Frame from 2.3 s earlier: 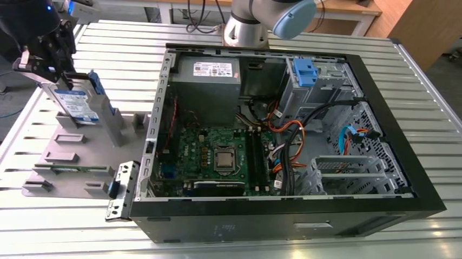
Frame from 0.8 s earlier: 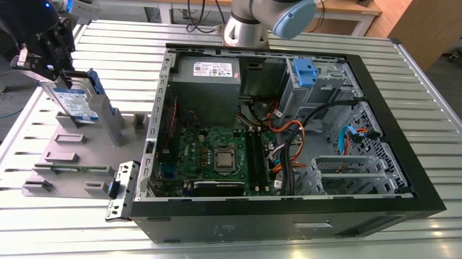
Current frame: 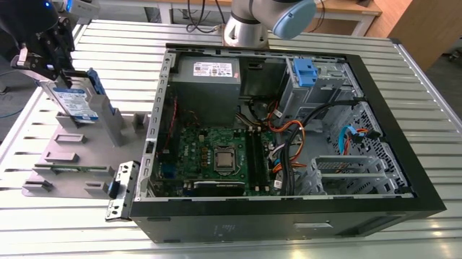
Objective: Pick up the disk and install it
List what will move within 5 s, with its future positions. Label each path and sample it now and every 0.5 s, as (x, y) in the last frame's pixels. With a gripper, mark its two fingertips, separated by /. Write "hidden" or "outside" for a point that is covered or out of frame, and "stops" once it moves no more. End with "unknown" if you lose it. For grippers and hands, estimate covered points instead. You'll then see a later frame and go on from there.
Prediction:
hard disk in blue caddy: (79, 97) (79, 96) (79, 96) (78, 95) (78, 95) (78, 95) (76, 91) (73, 86) (68, 80) (64, 73) (60, 66)
gripper: (76, 82)/(71, 92) (76, 82)/(70, 92) (74, 80)/(69, 90) (74, 80)/(69, 89) (74, 80)/(69, 89) (74, 80)/(69, 89) (72, 76)/(67, 86) (68, 70)/(63, 80) (64, 62)/(58, 72) (59, 55)/(52, 64) (54, 47)/(47, 56)

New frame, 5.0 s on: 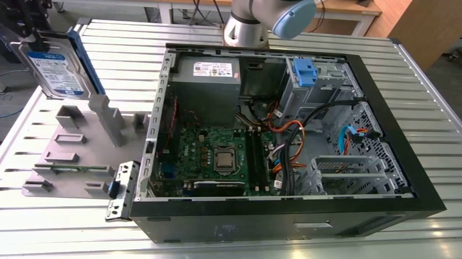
hard disk in blue caddy: (60, 66) (55, 59) (51, 51) (46, 43) (42, 37) (39, 33) (36, 28) (35, 26) stops
gripper: (54, 47)/(47, 56) (49, 38)/(42, 48) (43, 29)/(36, 39) (38, 21)/(30, 31) (33, 12)/(24, 22) (27, 3)/(18, 12) outside/(14, 7) outside/(11, 2) stops

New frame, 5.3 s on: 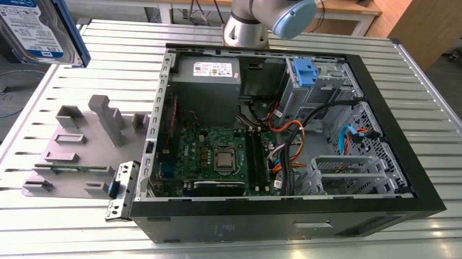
hard disk in blue caddy: (36, 24) (44, 24) (53, 24) (62, 24) (73, 25) (83, 25) (94, 26) (104, 27) (115, 27) (126, 27) (137, 28)
gripper: outside/(13, 1) outside/(23, 2) outside/(33, 2) outside/(44, 3) outside/(56, 3) outside/(69, 4) outside/(81, 4) outside/(93, 5) outside/(105, 5) outside/(118, 6) outside/(130, 6)

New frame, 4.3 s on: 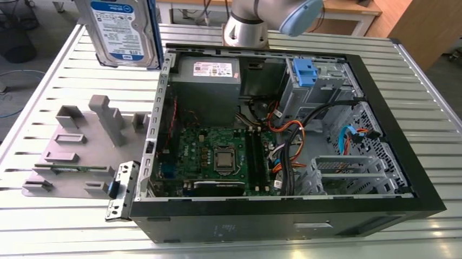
hard disk in blue caddy: (122, 27) (133, 28) (144, 28) (155, 29) (166, 29) (178, 30) (190, 30) (202, 31) (214, 31) (225, 32) (235, 33)
gripper: outside/(113, 5) outside/(125, 6) outside/(138, 6) outside/(151, 7) outside/(164, 8) outside/(178, 8) outside/(191, 9) (205, 0)/(204, 9) (217, 1)/(216, 10) (228, 1)/(227, 10) (238, 2)/(238, 11)

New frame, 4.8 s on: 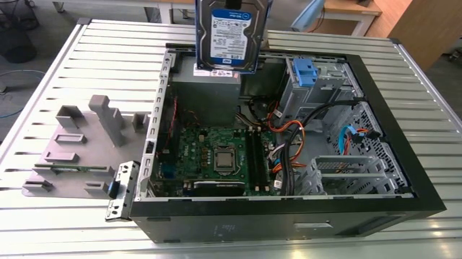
hard disk in blue caddy: (231, 32) (241, 33) (251, 34) (261, 34) (270, 34) (274, 34) (275, 35) (275, 36) (276, 37) (276, 39) (277, 42)
gripper: (234, 2)/(234, 11) (244, 2)/(245, 11) (255, 3)/(256, 11) (265, 3)/(266, 12) (275, 4)/(276, 12) (279, 4)/(281, 13) (279, 4)/(281, 13) (279, 4)/(281, 13) (280, 5)/(282, 14) (281, 8)/(282, 17) (282, 10)/(283, 20)

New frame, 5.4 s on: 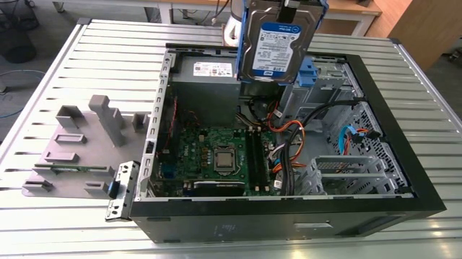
hard disk in blue caddy: (278, 44) (279, 47) (280, 50) (281, 53) (281, 55) (282, 58) stops
gripper: (282, 13)/(284, 22) (284, 16)/(286, 26) (285, 19)/(287, 29) (286, 21)/(288, 32) (286, 24)/(289, 35) (287, 26)/(290, 37) (288, 28)/(290, 39) stops

